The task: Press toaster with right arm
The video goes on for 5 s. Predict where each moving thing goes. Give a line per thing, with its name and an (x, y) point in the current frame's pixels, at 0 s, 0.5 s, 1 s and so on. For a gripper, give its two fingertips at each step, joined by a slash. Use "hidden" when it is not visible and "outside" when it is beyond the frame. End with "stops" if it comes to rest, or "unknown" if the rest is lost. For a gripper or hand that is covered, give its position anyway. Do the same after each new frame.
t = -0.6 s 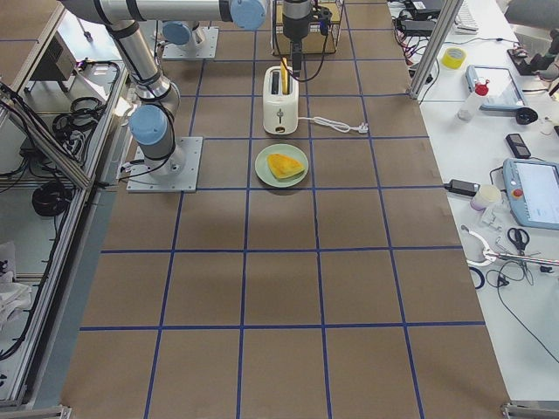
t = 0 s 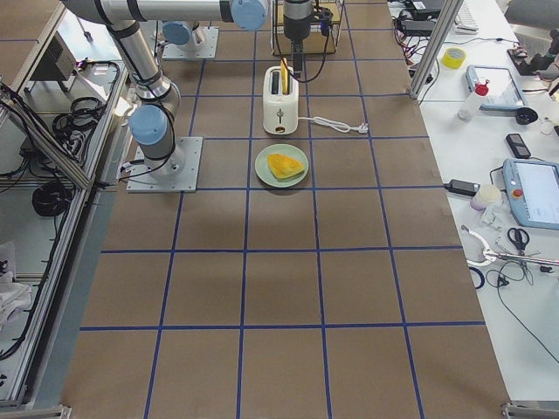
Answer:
robot gripper: (297, 74)/(298, 73) (297, 75)/(298, 74) (298, 76)/(299, 75) (296, 80)/(297, 79) (291, 87)/(292, 87) (286, 94)/(288, 94) (282, 102)/(284, 102) (278, 109)/(280, 109) (275, 115)/(277, 115) stops

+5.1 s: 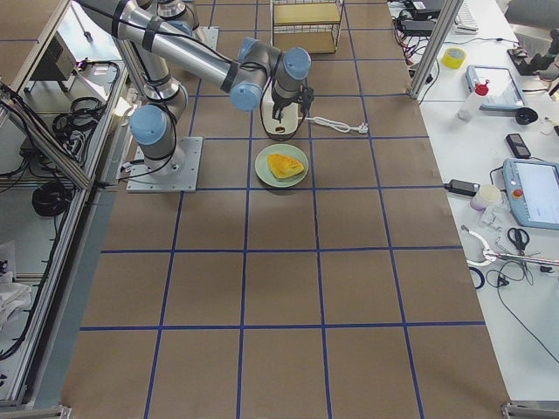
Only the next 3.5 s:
robot gripper: (274, 118)/(276, 118) (275, 120)/(277, 120) (276, 121)/(278, 121) (278, 121)/(280, 121) (281, 115)/(283, 115) (286, 106)/(288, 106) (288, 99)/(290, 99) (289, 93)/(291, 93)

